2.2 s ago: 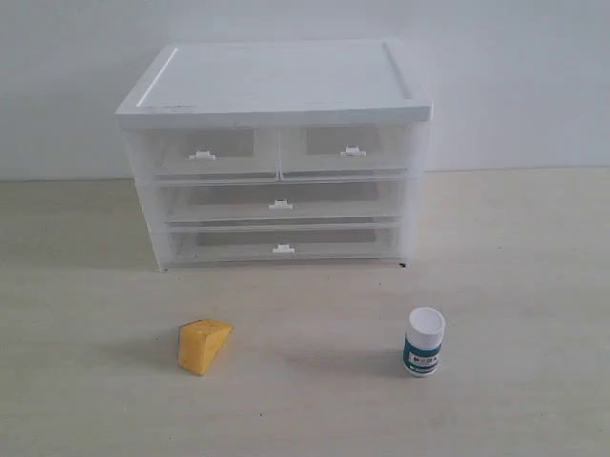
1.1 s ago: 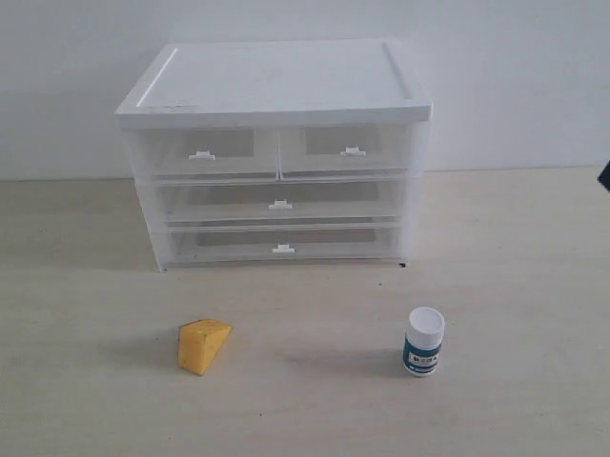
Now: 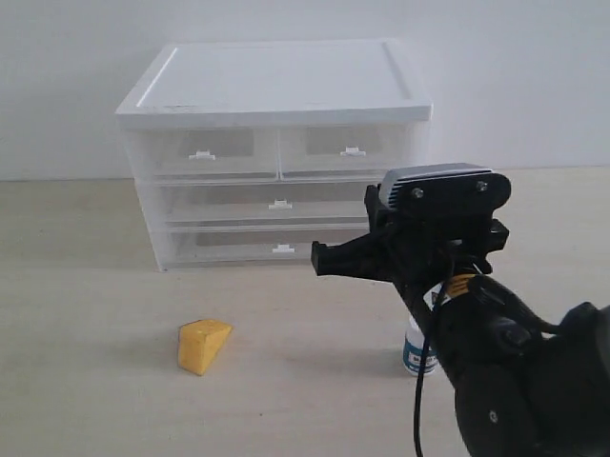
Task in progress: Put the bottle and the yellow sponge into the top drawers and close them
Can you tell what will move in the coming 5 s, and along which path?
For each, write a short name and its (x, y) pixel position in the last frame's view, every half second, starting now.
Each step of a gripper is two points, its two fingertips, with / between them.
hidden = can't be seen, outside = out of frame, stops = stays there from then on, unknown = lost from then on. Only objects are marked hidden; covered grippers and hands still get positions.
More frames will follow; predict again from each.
small clear plastic drawer: (346, 148) (346, 148) (346, 148) (346, 148) (346, 148) (346, 148) (346, 148) (351, 156) (357, 173) (360, 186) (361, 195)
robot's right gripper: (373, 193)/(377, 192) (332, 186)/(384, 184) (324, 178)/(375, 178) (335, 158)/(384, 158) (334, 146)/(383, 145) (332, 151)/(379, 150) (342, 152)/(367, 151) (342, 168)/(368, 166) (349, 196)/(378, 194) (345, 219)/(376, 216) (330, 229)/(389, 221)

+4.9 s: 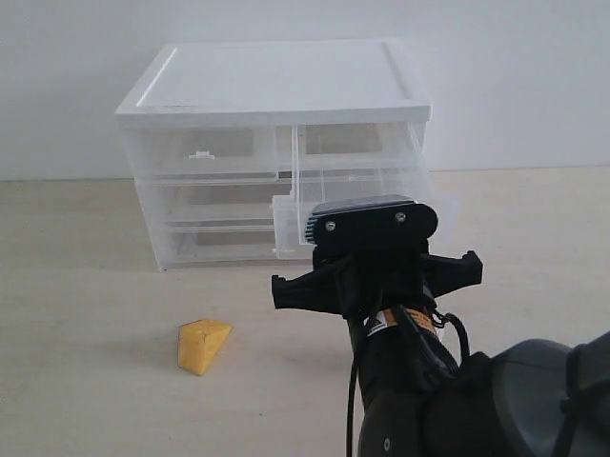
robot's right gripper: (335, 228)/(384, 221) (328, 263)/(398, 246) (277, 341)/(344, 304) (242, 344)/(244, 342) outside (479, 415)/(480, 414) (422, 365)/(471, 313) (396, 374)/(445, 331) (390, 364)/(437, 322) (394, 351)/(431, 317) (402, 347)/(424, 325)

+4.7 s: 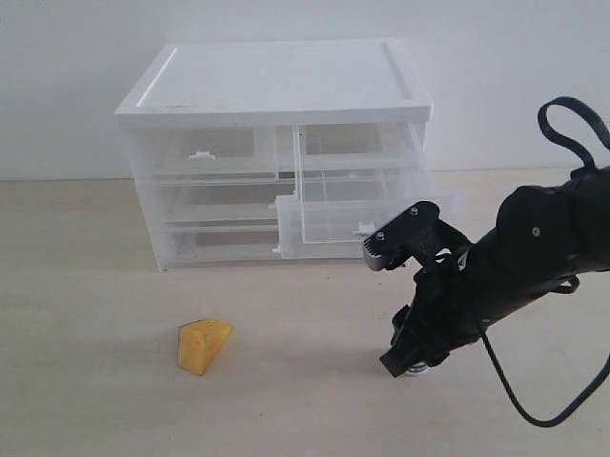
white bottle with teal label: (420, 341) (424, 331) (419, 297) (389, 191) (371, 186) (352, 182) (337, 181) (332, 194) (330, 203) (334, 204) (341, 206)
robot's right gripper: (396, 352)/(428, 322) (409, 336)/(432, 313) (420, 310)/(444, 282) (375, 168)/(405, 144) (360, 123)/(385, 124) (332, 145)/(354, 152) (332, 138)/(369, 148) (330, 98)/(366, 101) (307, 165)/(307, 165) (355, 157)/(355, 157) (382, 111)/(382, 111)

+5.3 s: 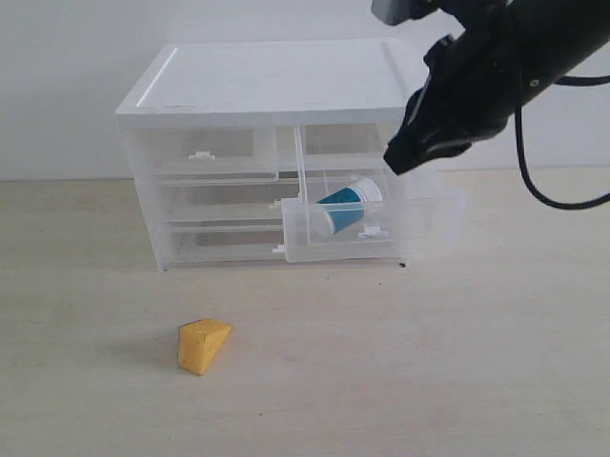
white bottle with teal label: (346, 208) (346, 208) (346, 208) (345, 205) (342, 189) (337, 160) (334, 143) stops
small clear plastic drawer: (366, 197) (366, 197) (366, 197) (365, 195) (362, 184) (353, 161) (346, 148) stops
robot's right gripper: (392, 155)/(392, 155) (388, 250)/(388, 250) (377, 206)/(377, 206) (382, 246)/(382, 246) (370, 213)/(370, 213) (365, 173)/(365, 173) (371, 144)/(371, 143) (394, 181)/(394, 181) (608, 152)/(608, 152) outside outside

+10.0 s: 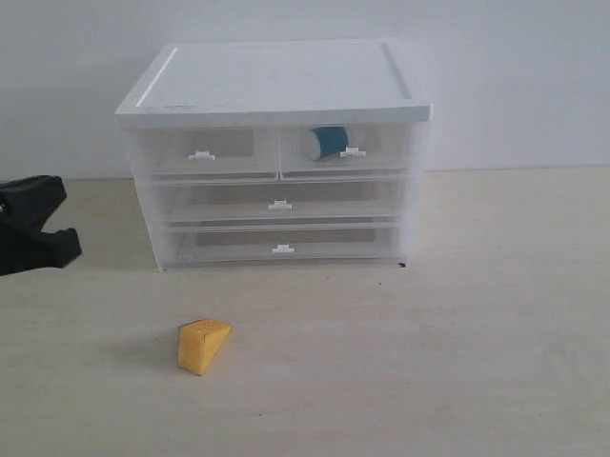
small clear plastic drawer: (206, 151) (206, 151) (206, 151) (206, 151) (206, 151) (206, 151) (206, 151) (205, 153) (204, 156) (194, 173) (184, 191)
robot's left gripper: (51, 183)/(55, 184) (150, 196)/(154, 197) (182, 194)/(226, 201) (161, 165)/(230, 173) (166, 162)/(224, 169) (174, 139)/(229, 140) (175, 162)/(229, 165) (187, 156)/(220, 158) (189, 159)/(215, 160) (180, 184)/(210, 186) (164, 223)/(197, 227)

